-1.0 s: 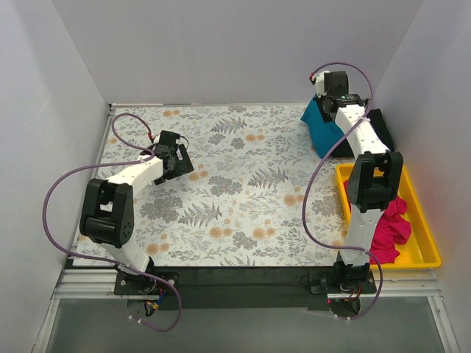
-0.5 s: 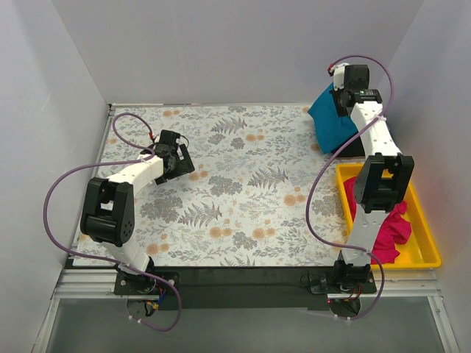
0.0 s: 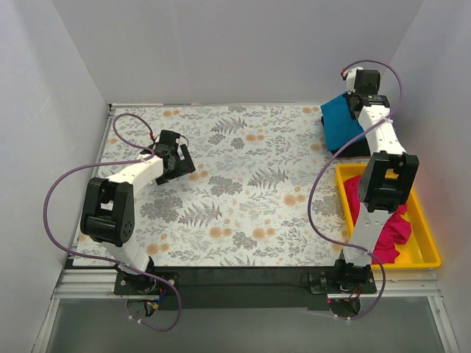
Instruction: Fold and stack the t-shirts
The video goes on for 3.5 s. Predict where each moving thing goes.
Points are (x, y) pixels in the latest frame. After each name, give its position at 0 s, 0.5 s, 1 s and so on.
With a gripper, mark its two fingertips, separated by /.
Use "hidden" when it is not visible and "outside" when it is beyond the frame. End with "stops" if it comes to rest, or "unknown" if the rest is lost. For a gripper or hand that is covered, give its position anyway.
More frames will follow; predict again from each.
robot's left gripper: (167, 181)/(190, 172) (169, 184)/(191, 175) (170, 186)/(193, 177) (173, 182)/(196, 172) (164, 155)/(188, 144) (122, 166)/(147, 154) (138, 178)/(161, 170) (144, 174)/(167, 168)
robot's right gripper: (363, 113)/(363, 113) (368, 127)/(368, 127) (372, 127)/(388, 122) (379, 94)/(410, 94) (367, 127)/(401, 133) (351, 168)/(383, 170) (341, 178)/(372, 179) (341, 179)/(372, 179)

